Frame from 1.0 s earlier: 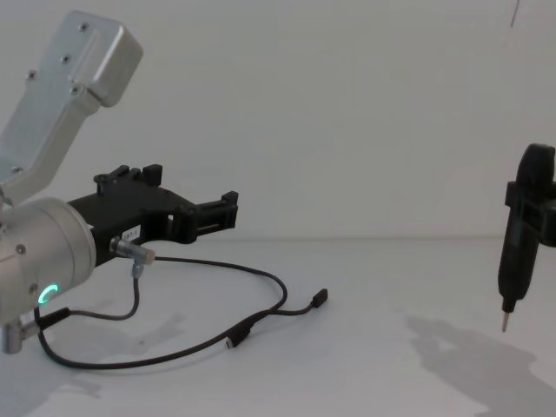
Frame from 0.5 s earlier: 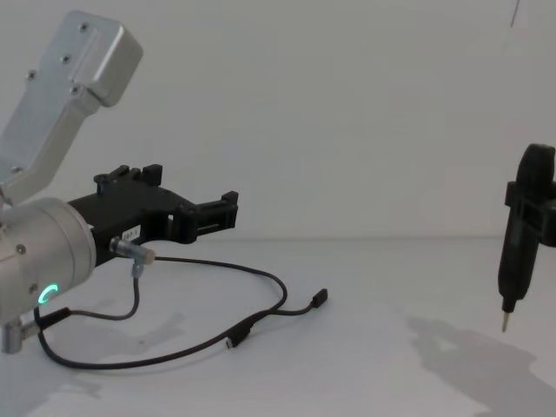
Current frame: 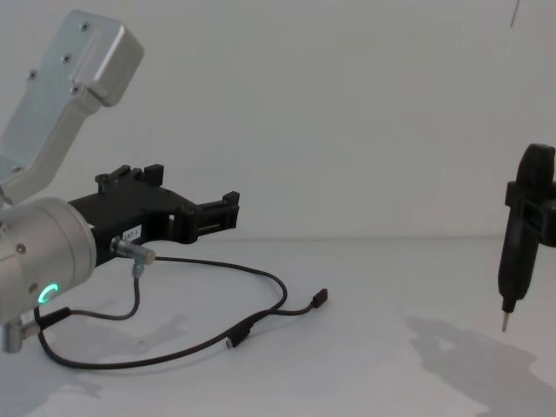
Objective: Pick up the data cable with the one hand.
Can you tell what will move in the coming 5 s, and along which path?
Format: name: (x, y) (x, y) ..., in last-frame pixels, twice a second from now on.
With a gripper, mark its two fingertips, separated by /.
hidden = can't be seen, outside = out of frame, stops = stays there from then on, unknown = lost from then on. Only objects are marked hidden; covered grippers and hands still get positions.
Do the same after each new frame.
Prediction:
black data cable: (185, 316) (185, 316) (185, 316) (185, 316) (185, 316) (185, 316) (185, 316) (182, 315) (186, 306) (197, 294) (208, 282)
black test pen: (524, 231) (524, 231) (524, 231) (524, 231) (524, 231) (524, 231) (524, 231) (524, 231) (519, 200) (511, 149) (501, 104)
left gripper: (232, 211)/(155, 179) (247, 230)/(178, 195) (252, 265)/(194, 224) (248, 295)/(198, 248) (262, 313)/(214, 266) (276, 321)/(229, 278) (277, 321)/(243, 289) (272, 314)/(256, 299) (278, 294)/(271, 287) (294, 268)/(288, 261) (311, 243)/(306, 235)
right gripper: (514, 198)/(533, 191) (514, 198)/(533, 191) (514, 198)/(533, 191) (514, 198)/(533, 191) (514, 198)/(533, 191) (514, 198)/(533, 191) (514, 198)/(533, 191) (514, 198)/(533, 191) (510, 166)/(528, 162) (504, 114)/(521, 112) (495, 68)/(511, 70)

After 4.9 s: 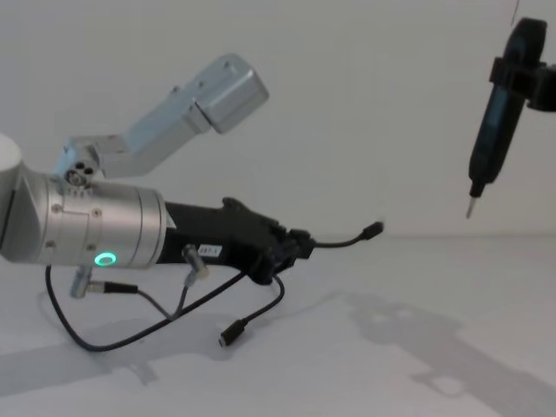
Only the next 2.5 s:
black data cable: (206, 285) (217, 272) (221, 269) stops
black test pen: (505, 108) (484, 91) (471, 89) (461, 88) (456, 91) (455, 94)
left gripper: (308, 248)/(302, 241) (323, 222)/(319, 215) (326, 217)/(323, 209) (329, 213)/(325, 206) stops
right gripper: (499, 71)/(515, 73) (478, 56)/(493, 59) (466, 53)/(481, 57) (456, 52)/(471, 56) (451, 55)/(465, 59) (449, 59)/(464, 62)

